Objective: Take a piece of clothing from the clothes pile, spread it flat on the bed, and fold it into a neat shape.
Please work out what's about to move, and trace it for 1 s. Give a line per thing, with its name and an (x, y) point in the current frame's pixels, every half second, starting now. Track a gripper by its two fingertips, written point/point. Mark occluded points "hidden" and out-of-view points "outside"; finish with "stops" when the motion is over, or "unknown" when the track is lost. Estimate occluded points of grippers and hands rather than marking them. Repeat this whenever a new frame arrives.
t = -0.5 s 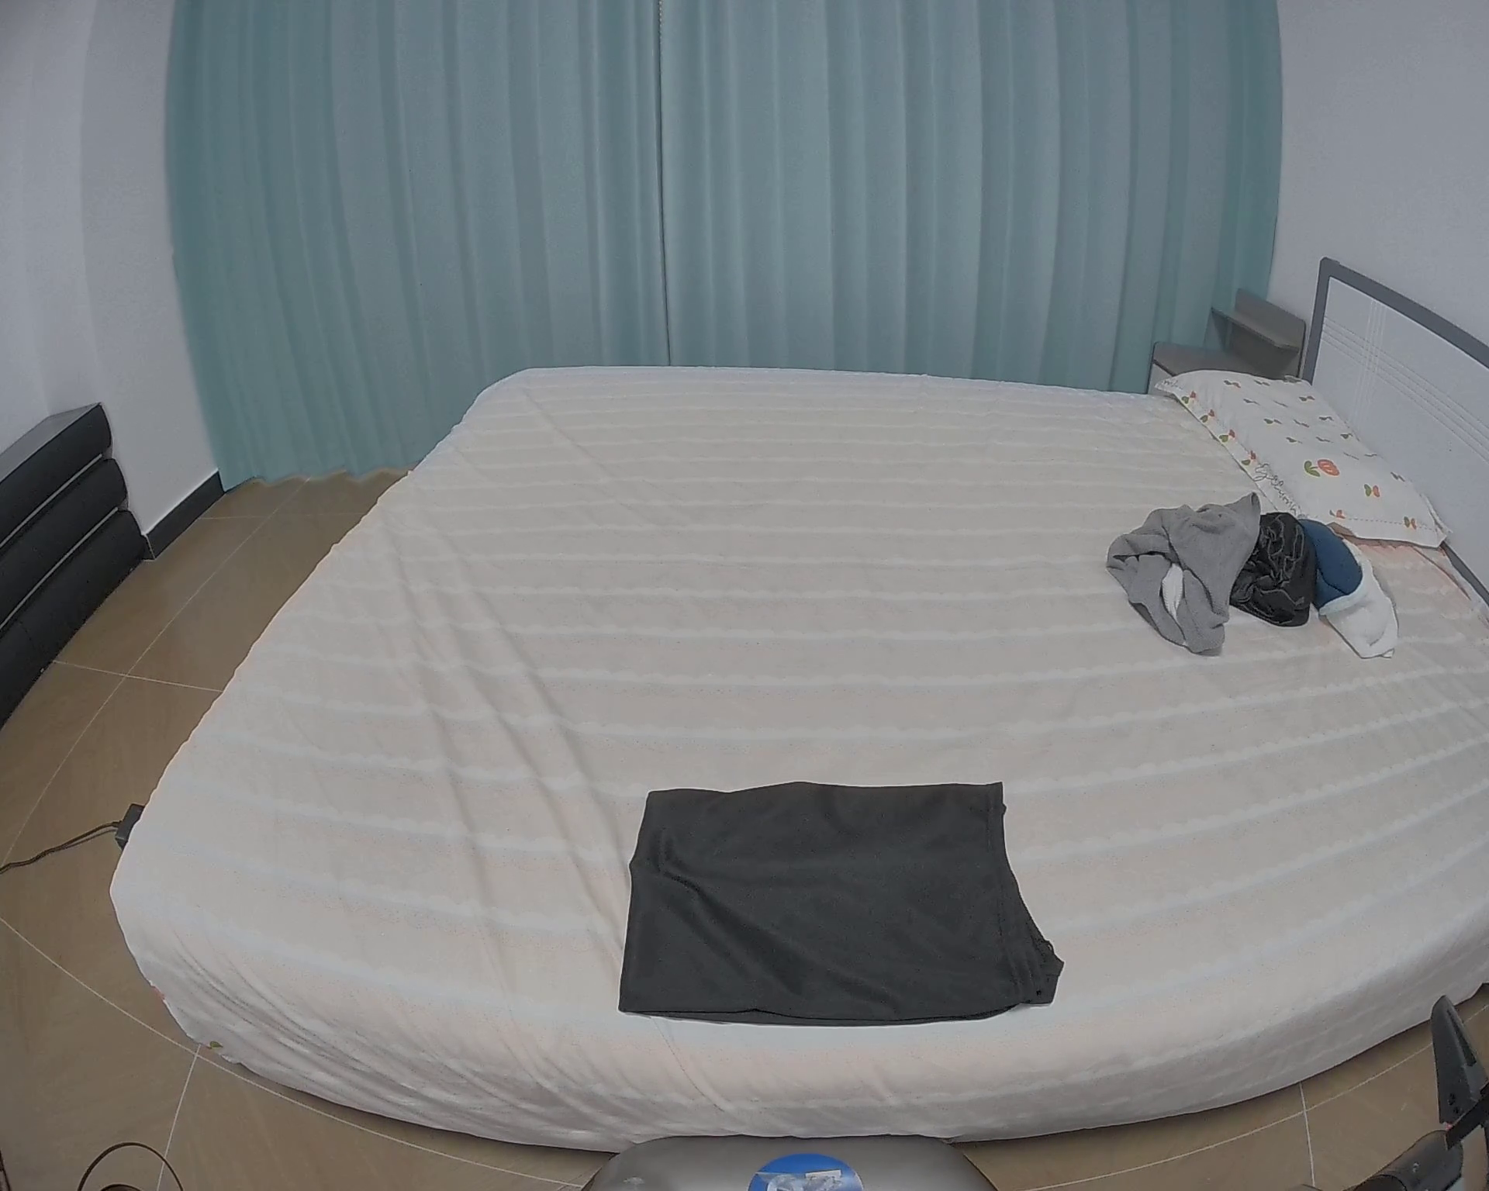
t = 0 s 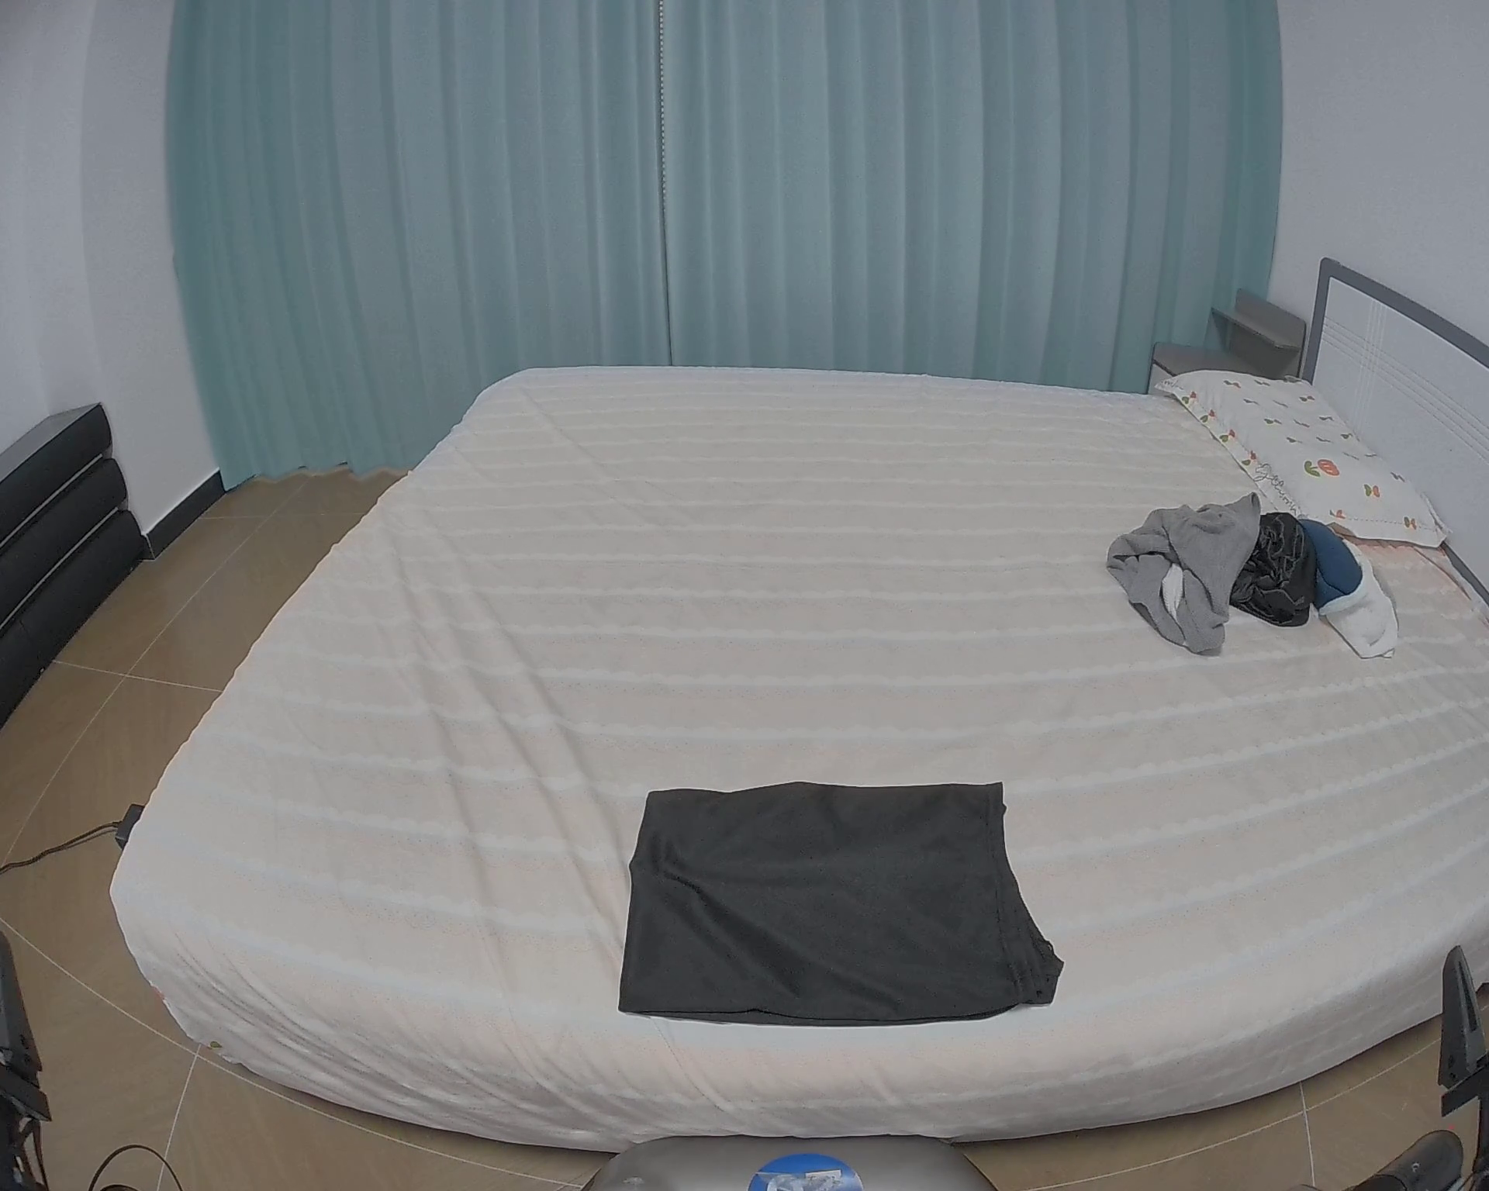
robot's left gripper: outside/(1, 931) (19, 971)/(117, 1004) (87, 999)/(195, 1066)
robot's right gripper: (1464, 938)/outside (1424, 975)/outside (1401, 998)/(1481, 946)

